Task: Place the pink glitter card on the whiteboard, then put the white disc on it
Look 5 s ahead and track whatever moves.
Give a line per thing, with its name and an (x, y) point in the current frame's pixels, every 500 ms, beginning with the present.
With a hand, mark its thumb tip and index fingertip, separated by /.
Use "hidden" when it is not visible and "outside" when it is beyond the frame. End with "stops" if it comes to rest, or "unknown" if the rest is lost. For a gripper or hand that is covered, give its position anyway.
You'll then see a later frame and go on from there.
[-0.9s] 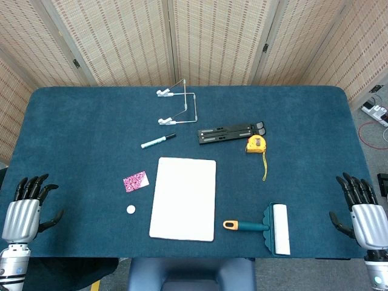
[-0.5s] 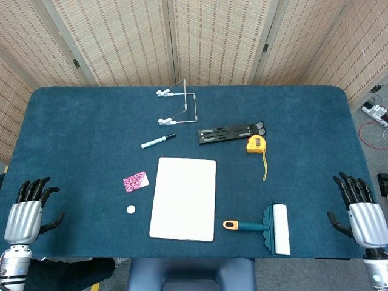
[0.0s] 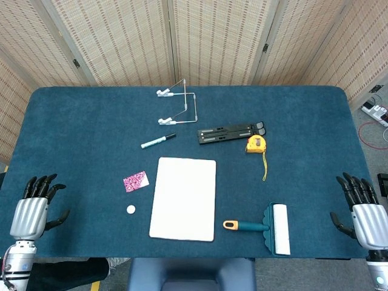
pink glitter card: (136, 181) (136, 181) (136, 181) (136, 181) (136, 181) (136, 181) (136, 181) (136, 181) (145, 181) (164, 184) (173, 192)
left robot hand: (69, 210)/(65, 187) (98, 202)/(99, 178) (124, 198)/(128, 173) (136, 195)/(141, 171) (139, 193)/(141, 171) (137, 191)/(138, 170) (137, 191)/(137, 171) (136, 191)/(137, 171) (144, 191)/(146, 170) (161, 193)/(166, 172) (168, 200)/(178, 172)
right robot hand: (332, 213)/(337, 177) (334, 213)/(339, 177) (336, 213)/(342, 178) (338, 212)/(345, 177) (339, 213)/(347, 177) (341, 214)/(349, 178) (341, 214)/(348, 178) (340, 213)/(348, 178) (339, 214)/(347, 178) (342, 215)/(350, 179) (343, 215)/(352, 179)

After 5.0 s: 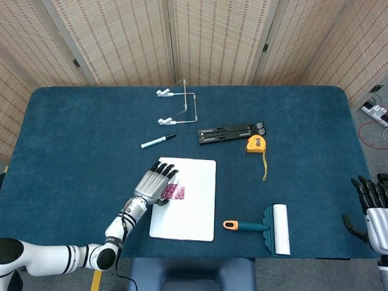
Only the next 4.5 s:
small white disc: hidden hidden (131, 209) (131, 209) (131, 209) (135, 203) (154, 199) (172, 195) (176, 193) (176, 193)
left robot hand: (168, 200)/(178, 172) (150, 207)/(156, 185) (133, 217)/(139, 195) (133, 216)/(137, 197) (132, 215)/(135, 198) (135, 210)/(140, 194) (154, 204)/(160, 188) (172, 201)/(178, 184) (173, 196)/(181, 172) (137, 186)/(142, 158)
right robot hand: (343, 215)/(352, 179) (341, 213)/(348, 178) (336, 211)/(343, 176) (336, 212)/(343, 177) (336, 213)/(342, 178) (336, 213)/(342, 178) (339, 214)/(346, 178) (343, 215)/(351, 179) stops

